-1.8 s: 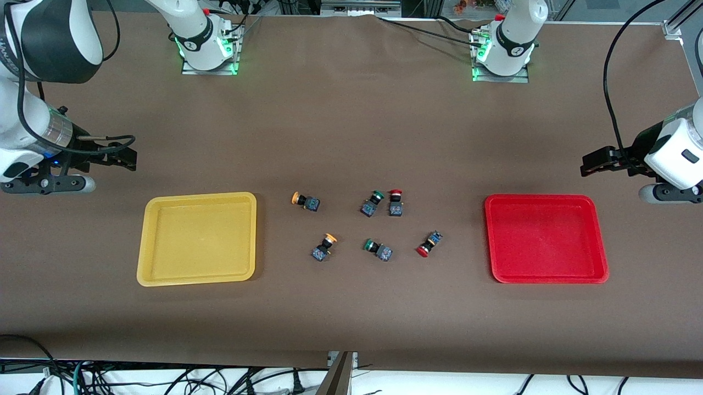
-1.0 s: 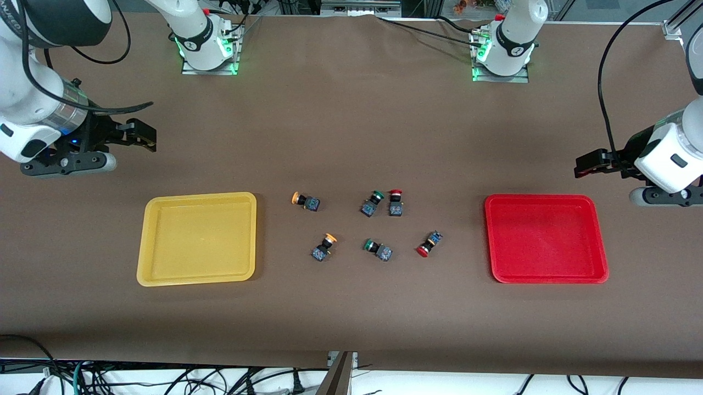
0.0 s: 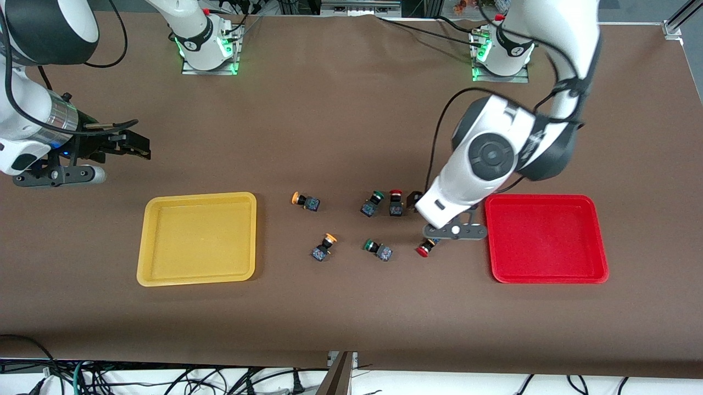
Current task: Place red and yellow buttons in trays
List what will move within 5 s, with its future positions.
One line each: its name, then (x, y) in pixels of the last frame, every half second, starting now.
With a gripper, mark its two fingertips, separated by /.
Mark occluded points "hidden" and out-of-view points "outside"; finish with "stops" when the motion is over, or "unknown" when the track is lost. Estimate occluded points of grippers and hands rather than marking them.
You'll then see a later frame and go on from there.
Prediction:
red push button: (395, 203) hidden hidden hidden hidden hidden (526, 225) (560, 222) (563, 220) (560, 219) hidden
robot's left gripper: (417, 208)/(453, 209) (385, 215)/(416, 214) (386, 213)/(416, 212) (386, 213)/(414, 211) (393, 214)/(405, 213) (440, 226)/(454, 226) (522, 236)/(535, 238) (563, 230)/(575, 231) (556, 229)/(570, 231) (525, 237)/(553, 246) (446, 232)/(474, 246)
robot's right gripper: (106, 159)/(147, 156) (112, 159)/(154, 155) (133, 159)/(174, 153) (160, 171)/(197, 166) (247, 206)/(281, 201) (318, 230)/(350, 226) (364, 233)/(394, 226) (363, 245)/(393, 238) (327, 250)/(358, 242) (306, 226)/(335, 219) (296, 206)/(324, 200)

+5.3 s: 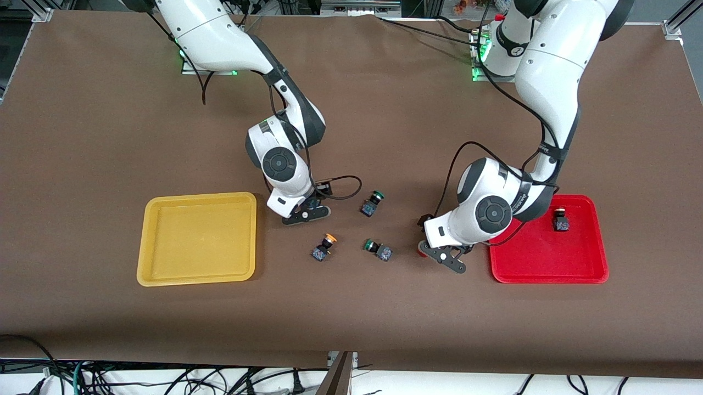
red push button: (429, 244) hidden hidden hidden (525, 220) stops
robot's left gripper: (424, 230)/(450, 246) (420, 231)/(445, 247) (434, 240)/(443, 247) (500, 234)/(511, 238) (524, 214)/(534, 216) (525, 219)/(553, 225) (545, 232)/(581, 240) (554, 232)/(593, 240) (586, 185)/(631, 188) (586, 145)/(631, 145) (580, 145)/(624, 144)
robot's right gripper: (299, 202)/(322, 197) (300, 204)/(321, 199) (300, 205)/(324, 200) (298, 205)/(324, 198) (297, 202)/(323, 197) (298, 204)/(313, 200) (221, 229)/(237, 223) (205, 250)/(232, 240) (256, 237)/(285, 237) (302, 246)/(328, 253) (312, 247)/(335, 255)

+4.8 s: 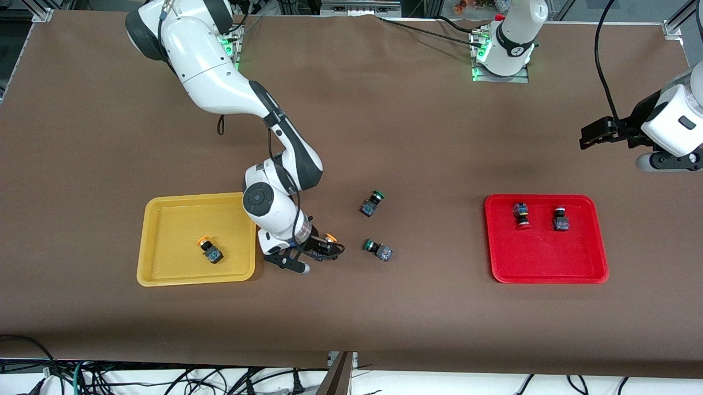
yellow push button: (323, 247) (323, 247) (304, 249) (269, 248) (229, 244) (226, 244) stops
robot's left gripper: (582, 144)/(626, 143) (580, 149)/(624, 148) (578, 153)/(621, 152) stops
robot's right gripper: (309, 249)/(333, 257) (314, 248)/(333, 254) (311, 251)/(323, 255) (265, 247)/(278, 248) (220, 244)/(239, 244) (210, 238)/(239, 237) (160, 201)/(197, 198) (121, 155)/(161, 153) (114, 158)/(154, 157) (104, 160)/(146, 159) (99, 160)/(142, 159)

